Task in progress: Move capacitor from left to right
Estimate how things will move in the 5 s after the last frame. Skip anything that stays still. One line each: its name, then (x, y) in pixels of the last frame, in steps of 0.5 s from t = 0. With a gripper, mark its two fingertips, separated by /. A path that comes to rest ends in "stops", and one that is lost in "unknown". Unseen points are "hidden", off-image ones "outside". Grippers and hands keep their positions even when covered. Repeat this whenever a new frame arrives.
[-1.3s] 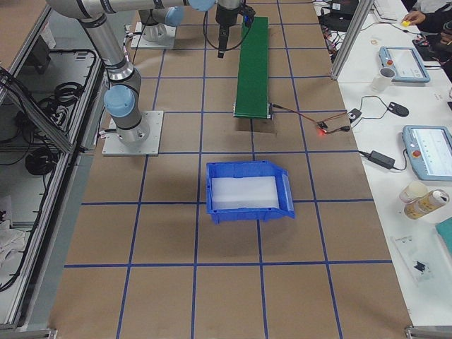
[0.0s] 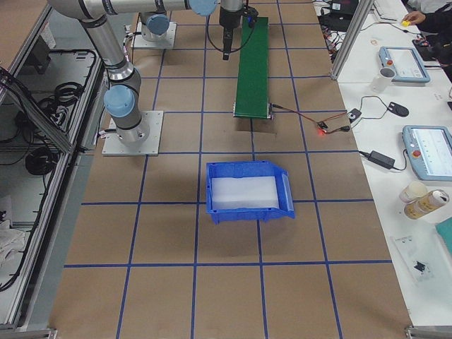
robot's left gripper: outside (251, 5)/(252, 8) (257, 12)/(256, 14) (258, 16)/(258, 18) (259, 18)/(259, 21) (258, 20)/(259, 22) (259, 21)/(259, 24) (259, 21)/(261, 26) (251, 8)/(253, 15) outside/(240, 2) outside
robot's right gripper: (226, 48)/(226, 60) (234, 48)/(233, 60) (235, 49)/(235, 61) (236, 51)/(235, 63) (236, 52)/(235, 64) (237, 53)/(236, 66) (238, 55)/(237, 67) (238, 55)/(237, 68) (242, 58)/(241, 72) (245, 69)/(245, 84) (249, 79)/(251, 96)

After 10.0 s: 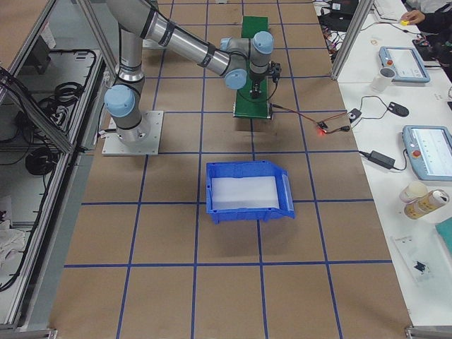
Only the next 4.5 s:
small dark cylindrical capacitor: (255, 97) (258, 97) (261, 98) (259, 134) (257, 157) (255, 171) (253, 185) (252, 190) stops
robot's right gripper: (254, 86)/(253, 99) (252, 96)/(253, 102) (259, 96)/(259, 101) (262, 117)/(264, 123) (248, 166)/(251, 173) (246, 186)/(248, 194) (246, 171)/(251, 187) (245, 125)/(249, 144) (245, 79)/(248, 95) (238, 52)/(241, 66)

